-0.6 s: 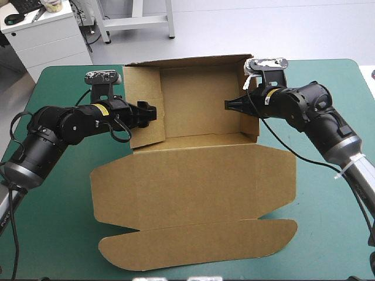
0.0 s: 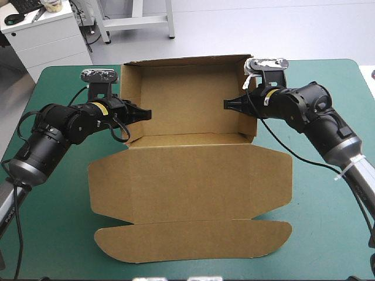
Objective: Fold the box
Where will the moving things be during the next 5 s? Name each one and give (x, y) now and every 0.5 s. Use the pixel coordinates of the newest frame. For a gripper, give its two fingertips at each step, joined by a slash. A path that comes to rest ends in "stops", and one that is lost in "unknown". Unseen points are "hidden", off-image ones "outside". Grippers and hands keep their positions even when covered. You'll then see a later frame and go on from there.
brown cardboard box: (190, 164) (197, 177) (204, 189) (209, 198) (209, 197) (209, 196) (209, 196) (209, 196) (209, 196) (208, 196) (245, 170)
left gripper: (127, 106)/(131, 106) (138, 118)/(142, 118) (149, 130)/(153, 131) (157, 138)/(161, 138) (153, 128)/(163, 129) (148, 119)/(164, 120) (140, 119)/(159, 121) (119, 152)/(131, 154) (97, 186)/(103, 187) (81, 215)/(82, 217) (81, 224)/(83, 226)
right gripper: (246, 101)/(250, 101) (249, 113)/(253, 113) (252, 126)/(256, 126) (253, 134)/(259, 134) (249, 128)/(261, 127) (244, 121)/(263, 119) (240, 118)/(264, 115) (238, 125)/(262, 123) (235, 133)/(260, 130) (236, 140)/(259, 138) (281, 111)/(290, 110)

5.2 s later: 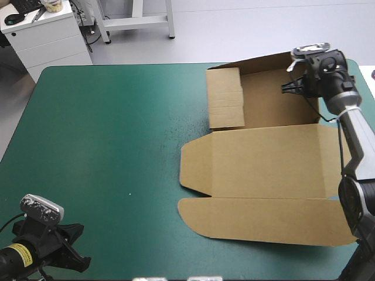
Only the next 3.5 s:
brown cardboard box: (268, 153) (294, 151) (313, 149) (317, 148) stops
left gripper: (82, 225)/(84, 227) (82, 225)/(84, 227) (82, 224)/(84, 227) (83, 220)/(85, 222) (87, 209)/(89, 212) (87, 203)/(91, 205) (81, 207)/(85, 210) (78, 210)/(82, 212)
right gripper: (306, 92)/(310, 92) (345, 109)/(348, 110) (373, 109)/(374, 113) (354, 90)/(356, 94) (309, 112)/(314, 111) (297, 152)/(301, 151) (309, 184)/(314, 182) (313, 200)/(319, 197)

